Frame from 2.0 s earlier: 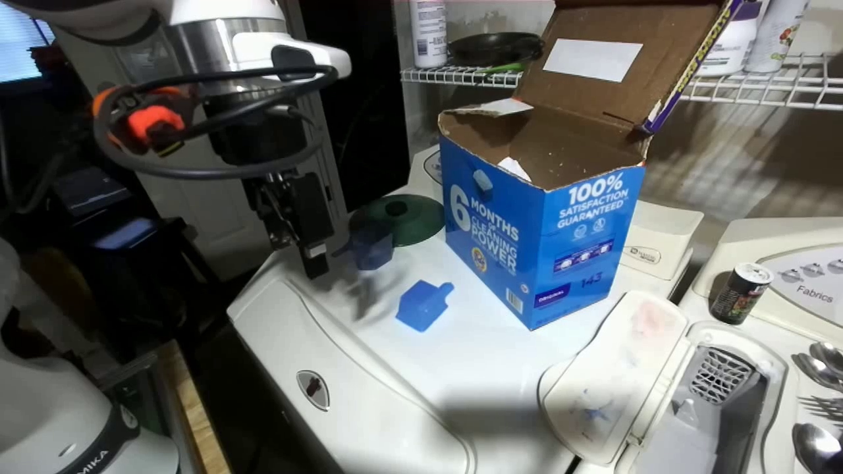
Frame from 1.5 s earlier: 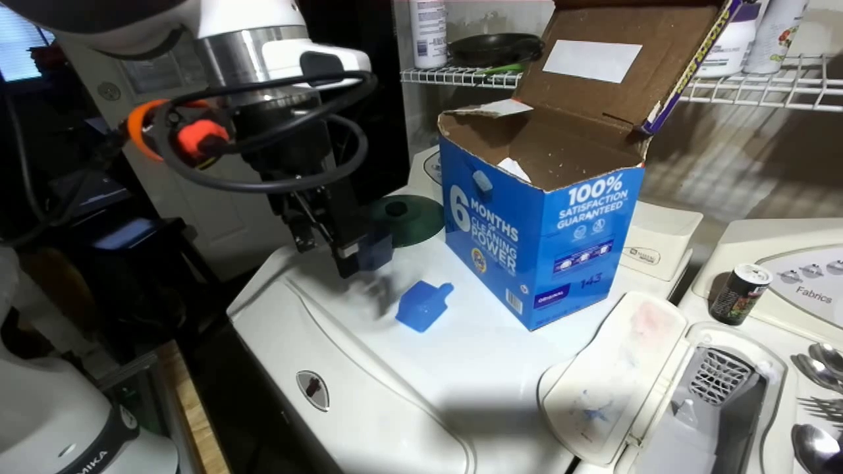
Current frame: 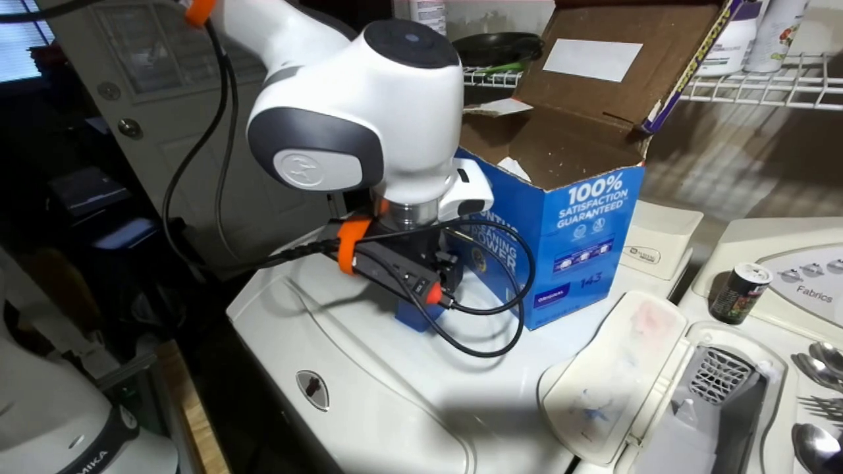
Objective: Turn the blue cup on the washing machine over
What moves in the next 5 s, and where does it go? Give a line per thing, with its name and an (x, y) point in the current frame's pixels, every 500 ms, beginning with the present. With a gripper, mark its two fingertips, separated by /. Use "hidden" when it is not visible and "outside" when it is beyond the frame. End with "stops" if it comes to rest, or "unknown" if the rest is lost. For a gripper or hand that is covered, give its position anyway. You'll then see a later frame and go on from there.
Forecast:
blue plastic scoop cup: (423, 305) (423, 305) (423, 305) (422, 305) (418, 301) hidden hidden (387, 267) (384, 260) (382, 256) (381, 252)
gripper: (435, 293)/(388, 267) (441, 317)/(396, 289) (436, 317)/(395, 287) (430, 325)/(394, 293) (422, 321)/(399, 299) (404, 302)/(384, 280) (392, 284)/(374, 261) (390, 280)/(378, 255) (386, 274)/(378, 248) (380, 267)/(376, 239) (378, 261)/(376, 232)

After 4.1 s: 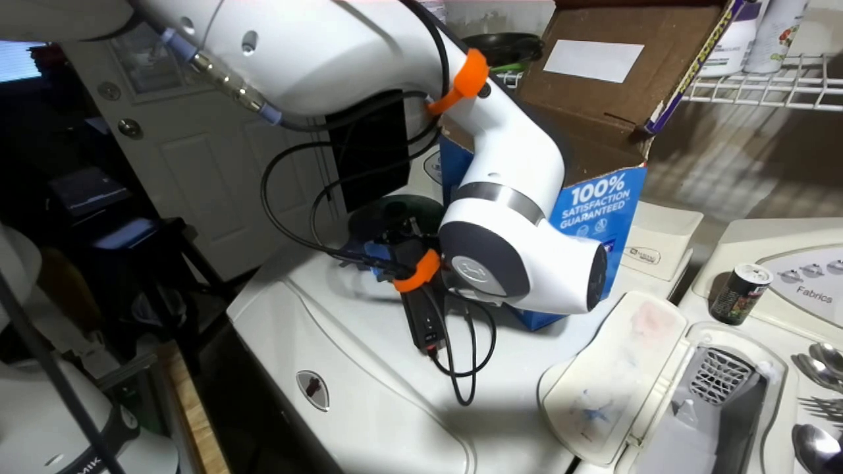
blue plastic scoop cup: (383, 259) (382, 255) (381, 251) (379, 247) (381, 242) (386, 244) (389, 246) (392, 259) (395, 269) (395, 270) hidden
gripper: (385, 273)/(377, 246) (379, 267)/(376, 239) (377, 259)/(375, 230) (372, 256)/(372, 227) (373, 258)/(375, 229) (382, 264)/(383, 235) (381, 264)/(384, 235) (383, 269)/(387, 232) (385, 273)/(389, 233) (384, 310)/(380, 261) (382, 313)/(368, 267)

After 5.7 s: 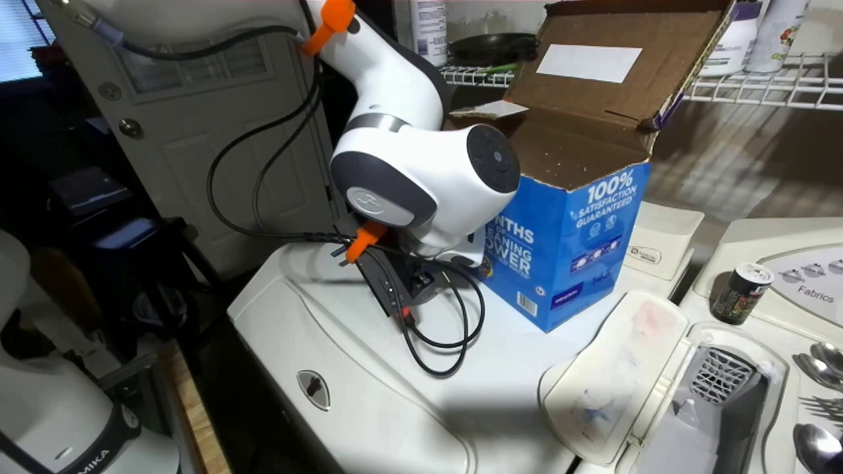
gripper: (395, 290)/(370, 249) (398, 281)/(373, 241) (405, 286)/(381, 245) (408, 288)/(386, 247) (410, 284)/(391, 244) (410, 283)/(396, 247) (404, 268)/(399, 252) (400, 257)/(400, 257) (402, 266)/(401, 263) (406, 278)/(396, 253) (410, 284)/(390, 248)

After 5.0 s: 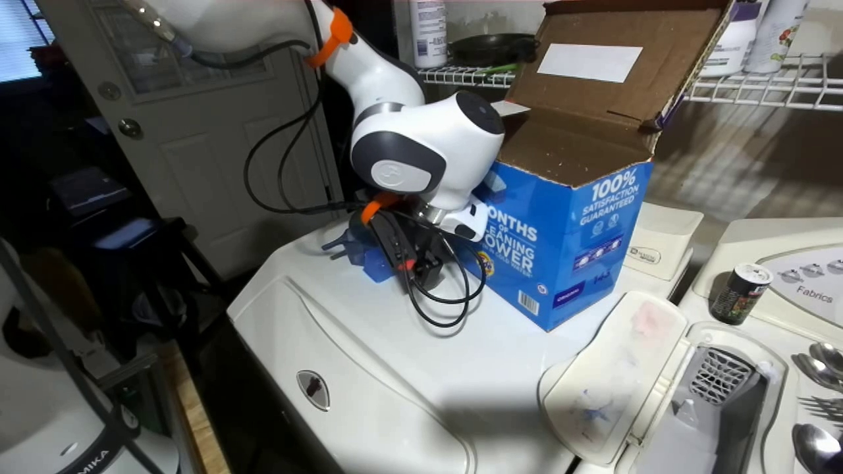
gripper: (410, 284)/(390, 248) (417, 286)/(394, 254) (422, 295)/(398, 264) (419, 303)/(395, 271) (413, 300)/(389, 266) (406, 273)/(384, 236) (400, 274)/(380, 235) (392, 275)/(381, 231) (387, 280)/(385, 236) (384, 285)/(389, 243) (384, 296)/(390, 256)

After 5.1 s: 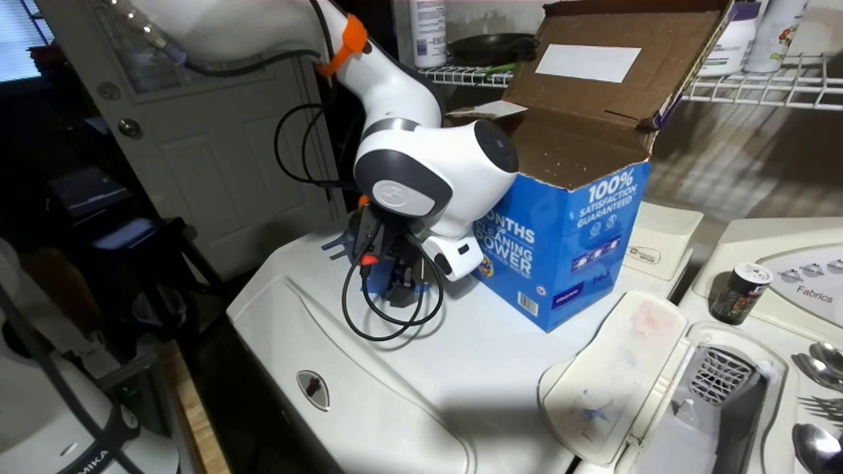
blue plastic scoop cup: (390, 275) (391, 274) (395, 273) (393, 268) (388, 265) (383, 263) (378, 261) (377, 257) stops
gripper: (385, 297)/(391, 259) (392, 285)/(393, 262) (400, 281)/(395, 259) (403, 272)/(394, 250) (395, 267)/(385, 245) (391, 263)/(380, 241) (390, 263)/(380, 241) (388, 256)/(378, 234) (392, 256)/(379, 226) (400, 262)/(383, 221) (404, 261)/(384, 223)

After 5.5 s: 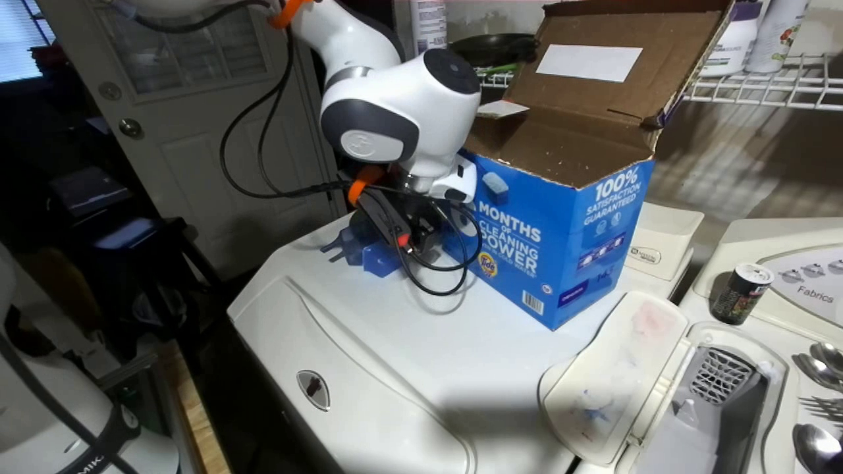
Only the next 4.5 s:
gripper: (409, 252)/(383, 218) (412, 260)/(384, 231) (404, 252)/(377, 229) (392, 246)/(370, 225) (387, 246)/(368, 227) (393, 253)/(372, 236) stops

